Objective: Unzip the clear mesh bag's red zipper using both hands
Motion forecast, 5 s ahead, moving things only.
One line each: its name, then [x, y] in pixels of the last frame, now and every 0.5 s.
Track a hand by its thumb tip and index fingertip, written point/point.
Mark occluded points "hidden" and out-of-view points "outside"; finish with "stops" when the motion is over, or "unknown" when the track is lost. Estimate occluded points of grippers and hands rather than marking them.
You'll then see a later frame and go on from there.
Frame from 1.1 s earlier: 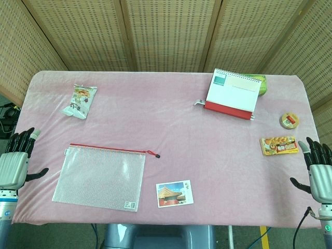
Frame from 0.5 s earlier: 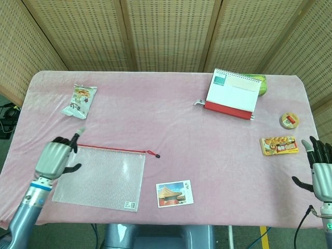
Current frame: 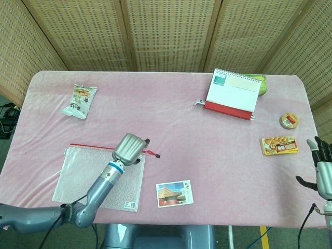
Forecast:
clear mesh bag with red zipper: [101, 177] [101, 177] [101, 177] [101, 177] [101, 177] [102, 177] [105, 177] [122, 167] [137, 161] [144, 159] [146, 159]
left robot hand: [139, 160]/[146, 145] [149, 158]/[156, 146] [152, 157]/[158, 147] [158, 156]/[160, 149] [159, 156]/[160, 150] [158, 154]/[159, 149] [159, 151]/[158, 147] [164, 140]/[163, 136] [179, 136]/[178, 132] [186, 135]/[184, 131] [187, 136]/[186, 132]
right robot hand: [296, 177]/[308, 140] [297, 176]/[309, 139] [296, 176]/[308, 139] [297, 176]/[308, 139] [297, 176]/[308, 139] [294, 177]/[305, 140] [286, 178]/[296, 142] [248, 170]/[247, 136] [215, 161]/[213, 139] [193, 157]/[193, 138] [182, 152]/[186, 133]

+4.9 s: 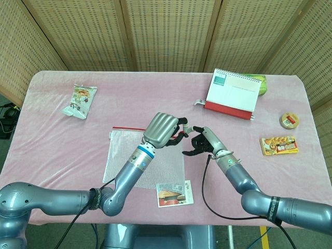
clear mesh bag with red zipper: [146, 159] [146, 159] [147, 158] [149, 157] [152, 154] [158, 152] [167, 145] [169, 143] [167, 145] [171, 154] [171, 154]
left robot hand: [187, 136]/[186, 132] [187, 137]/[186, 133] [186, 137]/[186, 134] [186, 137]/[185, 133] [177, 133]/[176, 130] [159, 126]/[158, 123] [134, 119]/[132, 116] [111, 116]/[110, 113] [103, 117]/[103, 114] [90, 121]/[85, 82] [45, 151]/[29, 112]
right robot hand: [183, 153]/[186, 133] [180, 148]/[185, 133] [180, 145]/[185, 135] [180, 143]/[184, 136] [180, 142]/[184, 138] [185, 136]/[189, 134] [199, 129]/[204, 127] [206, 128]/[211, 126] [204, 131]/[209, 130] [214, 146]/[220, 108] [268, 156]/[270, 119]

